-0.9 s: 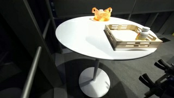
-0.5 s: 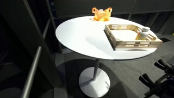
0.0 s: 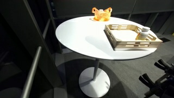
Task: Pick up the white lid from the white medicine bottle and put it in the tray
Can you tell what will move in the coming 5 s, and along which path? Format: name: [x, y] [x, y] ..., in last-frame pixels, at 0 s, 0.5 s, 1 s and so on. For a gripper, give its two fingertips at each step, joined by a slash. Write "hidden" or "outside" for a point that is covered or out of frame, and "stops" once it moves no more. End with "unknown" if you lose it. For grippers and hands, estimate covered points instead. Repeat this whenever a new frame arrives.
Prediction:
black robot gripper: outside outside [169, 2]/[173, 3] [159, 11]/[167, 10] [155, 14]/[165, 12] [153, 17]/[163, 15] [148, 24]/[158, 21] [145, 28]/[155, 25] [144, 30]/[152, 27] [144, 30]/[150, 27] [144, 30]/[148, 29]

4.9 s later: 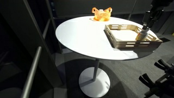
white bottle lid: [146, 29] [146, 29] [145, 29] [144, 27] [142, 25] [138, 26] [134, 28] [131, 28] [127, 30] [122, 32] [121, 35]
black robot gripper: [144, 30]/[148, 29] [144, 30]/[147, 28] [143, 29]/[147, 28] [142, 27]/[146, 26] [140, 26]/[143, 25] [136, 26]/[139, 25] [132, 29]/[136, 28] [129, 29]/[133, 28] [125, 31]/[129, 29] [120, 33]/[124, 32] [123, 29]/[128, 28]

